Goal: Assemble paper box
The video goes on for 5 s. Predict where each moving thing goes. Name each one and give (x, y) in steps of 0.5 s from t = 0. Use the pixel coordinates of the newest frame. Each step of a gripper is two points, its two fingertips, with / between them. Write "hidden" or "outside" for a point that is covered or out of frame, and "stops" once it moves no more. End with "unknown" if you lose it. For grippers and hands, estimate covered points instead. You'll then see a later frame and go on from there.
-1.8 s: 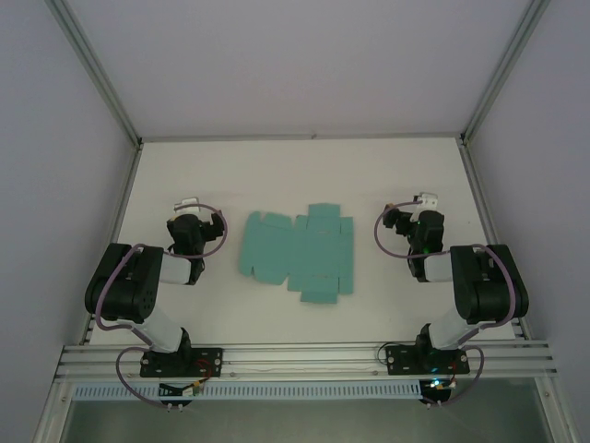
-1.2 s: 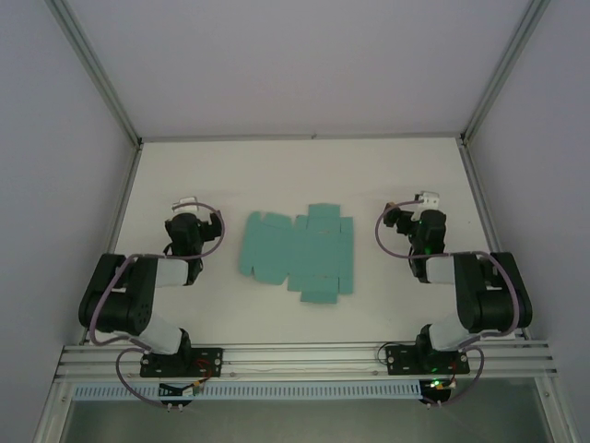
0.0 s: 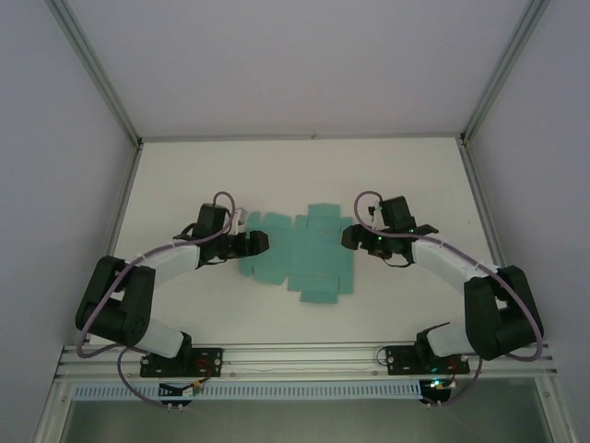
teal paper box: (301, 251) (307, 250) (309, 224) (308, 215) (310, 217) (306, 230) (297, 247) (291, 258) (290, 260) (290, 263) (286, 259)
robot's left gripper: (247, 242)/(267, 240) (261, 239)/(261, 239) (260, 212)/(261, 212) (252, 210)/(252, 210) (247, 212)/(250, 212) (210, 240)/(236, 230) (233, 219)/(255, 207) (265, 190)/(290, 180) (278, 206)/(292, 201) (290, 207)/(297, 203) (257, 214)/(282, 206)
robot's right gripper: (346, 238)/(367, 243) (347, 243)/(369, 249) (357, 238)/(374, 244) (357, 230)/(364, 231) (357, 230)/(358, 230) (351, 236)/(351, 236) (337, 219)/(337, 219) (321, 217)/(321, 216) (319, 217)/(319, 217) (322, 223)/(322, 223) (320, 223)/(320, 222)

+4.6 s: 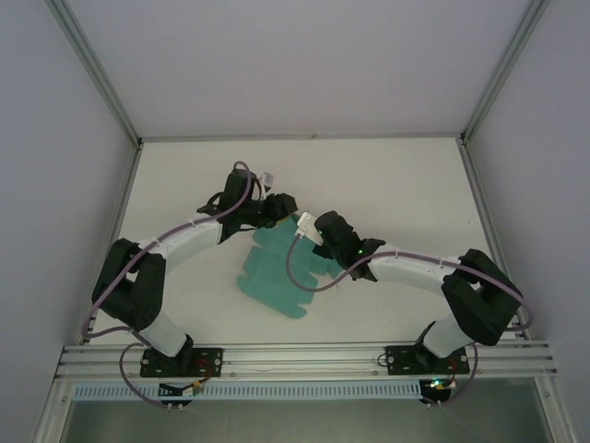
teal paper box: (289, 263) (285, 258) (285, 257) (285, 257) (286, 257) (294, 252) (302, 245) (303, 243) (307, 242) stops
robot's left gripper: (290, 209)/(298, 204) (238, 219)/(266, 212) (200, 242)/(232, 233) (225, 236)/(256, 232) (233, 239)/(265, 238) (224, 227)/(257, 224) (196, 229)/(226, 216) (227, 222)/(248, 216) (259, 219)/(271, 220) (271, 220)/(282, 222) (267, 227)/(278, 230)
robot's right gripper: (322, 225)/(322, 224) (320, 221)/(320, 221) (322, 222)/(322, 222) (321, 224)/(321, 224) (318, 226)/(318, 225) (319, 210)/(319, 210) (315, 207)/(315, 207) (314, 205)/(314, 205) (317, 206)/(317, 206) stops

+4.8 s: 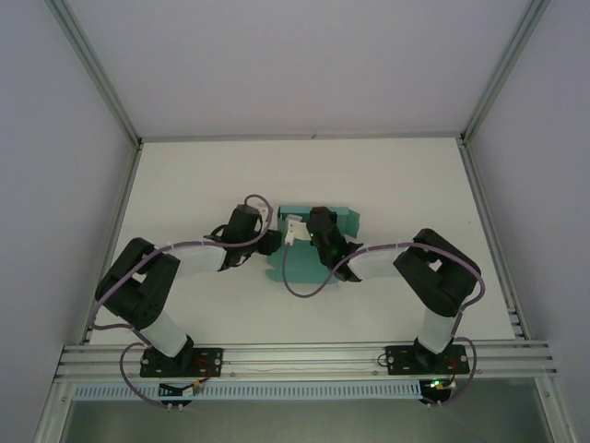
teal paper box: (310, 243) (309, 244) (309, 246) (306, 251) (312, 254) (318, 257) (318, 257) (315, 254) (307, 253) (301, 249) (302, 242)
robot's left gripper: (267, 230)/(278, 233) (273, 226)/(283, 230) (282, 224)/(283, 224) (288, 224)/(289, 225) (296, 230)/(296, 230) (297, 228)/(298, 229) (297, 221)/(305, 225) (297, 218)/(298, 219) (280, 217)/(281, 217) (276, 222)/(277, 222) (278, 223)/(279, 223)
robot's right gripper: (320, 207)/(320, 207) (319, 208)/(319, 208) (323, 213)/(323, 213) (317, 241)/(337, 211) (319, 202)/(348, 186) (312, 220)/(337, 206) (312, 224)/(335, 210) (322, 218)/(350, 207) (352, 214)/(386, 210) (331, 224)/(362, 218) (330, 209)/(360, 211)

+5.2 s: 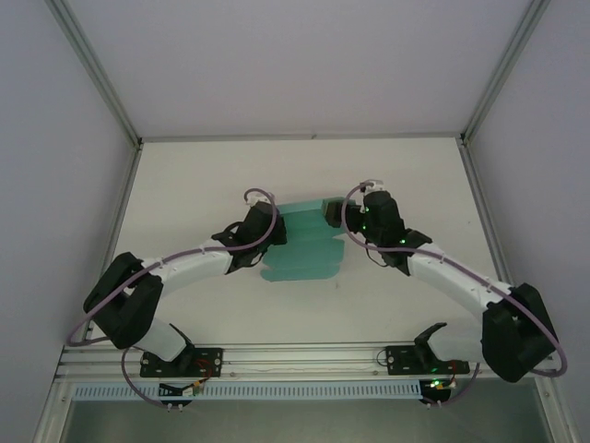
teal paper box: (302, 240) (300, 240) (300, 240) (302, 238) (301, 240) (301, 241) (301, 243) (303, 242) (309, 236) (312, 231) (307, 232)
robot's right gripper: (336, 203)/(366, 206) (351, 225)/(383, 228) (337, 220)/(369, 220) (326, 219)/(358, 217) (343, 215)/(376, 210) (362, 222)/(389, 220) (340, 233)/(356, 226) (324, 229)/(336, 222) (339, 206)/(341, 206) (338, 201)/(339, 201) (328, 206)/(346, 204)

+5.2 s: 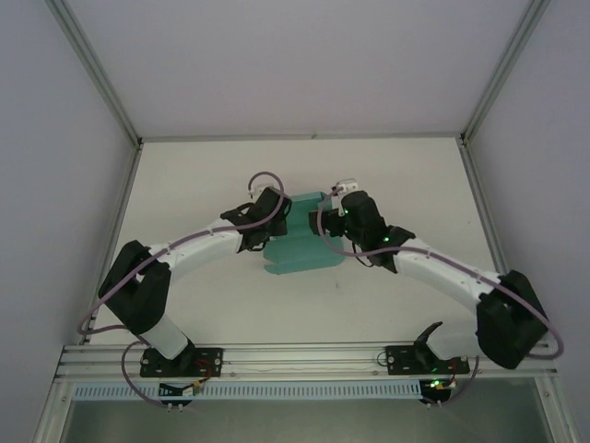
teal paper box: (303, 233) (303, 233) (305, 232) (312, 229) (317, 226) (314, 226) (303, 240) (289, 265) (288, 276) (294, 274) (296, 270)
robot's left gripper: (271, 215)/(272, 215) (270, 209)/(272, 209) (272, 213)/(273, 213) (276, 217)/(278, 217) (281, 213)/(282, 212) (280, 215)/(282, 215) (274, 218)/(275, 218) (281, 230)/(281, 231) (286, 250)/(287, 251) (293, 244)/(293, 245) (296, 231)/(299, 249)
robot's right gripper: (317, 210)/(348, 203) (340, 219)/(368, 213) (326, 216)/(343, 211) (334, 205)/(336, 205) (338, 197)/(340, 197) (335, 201)/(342, 200) (325, 204)/(354, 201) (366, 212)/(401, 217) (375, 226)/(411, 232) (381, 231)/(417, 237) (378, 231)/(413, 238)

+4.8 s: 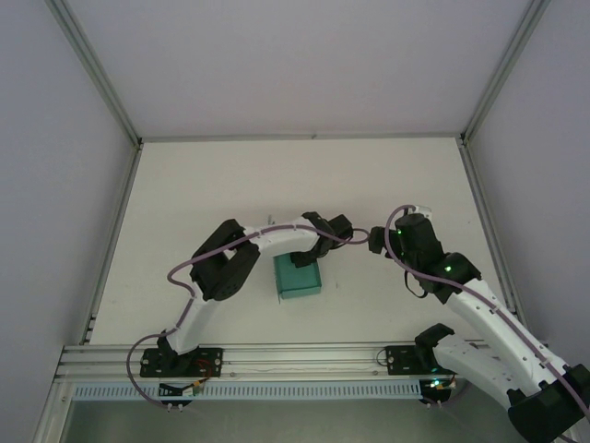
teal paper box: (296, 270) (296, 270) (296, 270) (293, 260) (296, 242) (302, 237) (303, 240) (303, 240) (305, 237) (311, 228) (309, 222)
robot's left gripper: (295, 238)/(296, 247) (296, 214)/(304, 246) (210, 189)/(248, 196) (170, 240)/(206, 229) (165, 240)/(201, 228) (179, 233)/(214, 223) (234, 218)/(263, 232) (267, 205)/(280, 225) (273, 217)/(274, 219) (282, 209)/(282, 209) (287, 203)/(287, 203)
robot's right gripper: (381, 231)/(416, 238) (374, 233)/(409, 236) (317, 240)/(337, 218) (295, 244)/(301, 231) (319, 235)/(325, 231) (325, 262)/(333, 262) (316, 244)/(350, 240) (327, 226)/(349, 209) (337, 222)/(340, 220) (340, 213)/(341, 213) (336, 202)/(337, 202)

